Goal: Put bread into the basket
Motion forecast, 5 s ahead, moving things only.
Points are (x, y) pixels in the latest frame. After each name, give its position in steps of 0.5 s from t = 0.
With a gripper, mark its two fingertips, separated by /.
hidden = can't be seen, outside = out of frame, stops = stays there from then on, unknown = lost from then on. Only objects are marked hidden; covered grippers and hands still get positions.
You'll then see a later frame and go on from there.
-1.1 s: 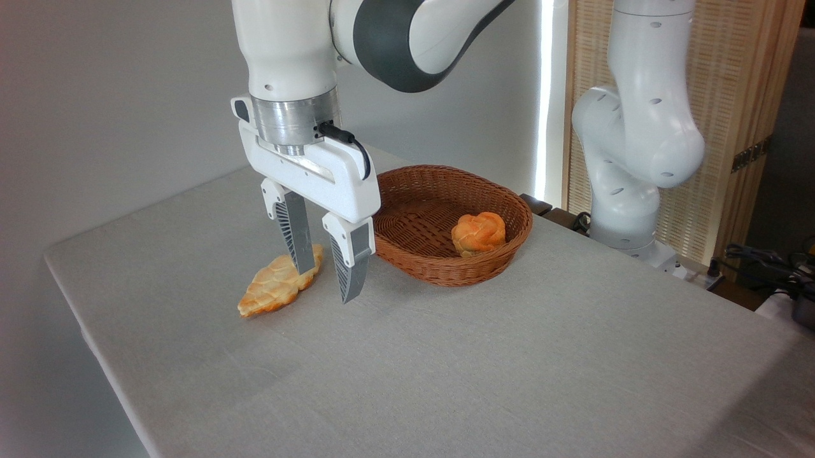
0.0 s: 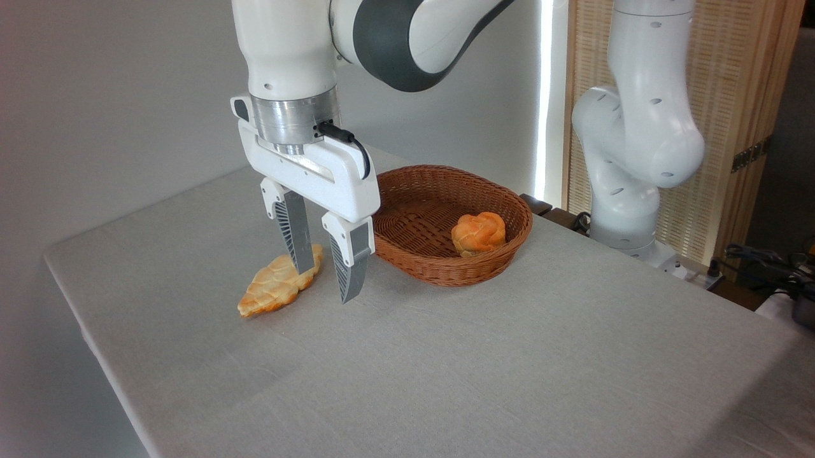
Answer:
robot gripper: (306, 271)/(349, 302) (306, 271)/(349, 302) (304, 270)/(346, 300) (292, 264)/(330, 294) (262, 265)/(303, 289) (255, 273)/(299, 289) (251, 270)/(293, 288) (242, 269)/(285, 287) (247, 275)/(289, 296) (252, 280)/(293, 304) (255, 280)/(291, 304)

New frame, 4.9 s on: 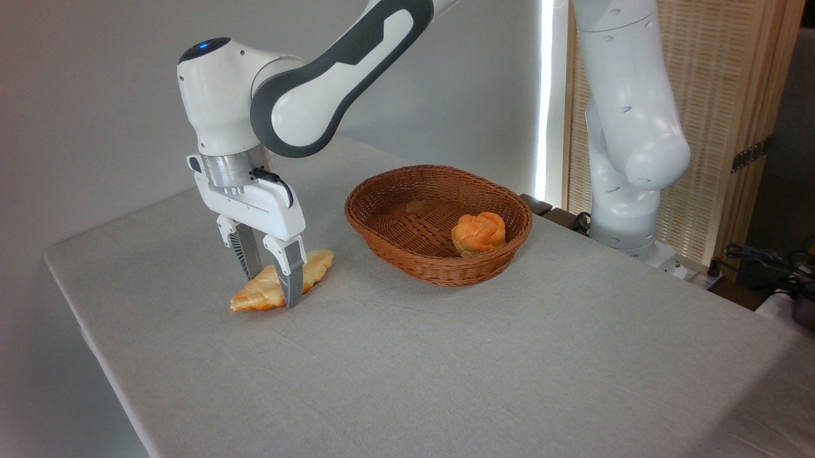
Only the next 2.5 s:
long golden croissant: (281, 282) (280, 279) (290, 215) (334, 215) (378, 215) (413, 215)
robot gripper: (255, 281)/(293, 305) (256, 277)/(281, 296) (266, 215)/(293, 234) (307, 195)/(335, 212) (347, 174)/(377, 190) (379, 158)/(411, 172)

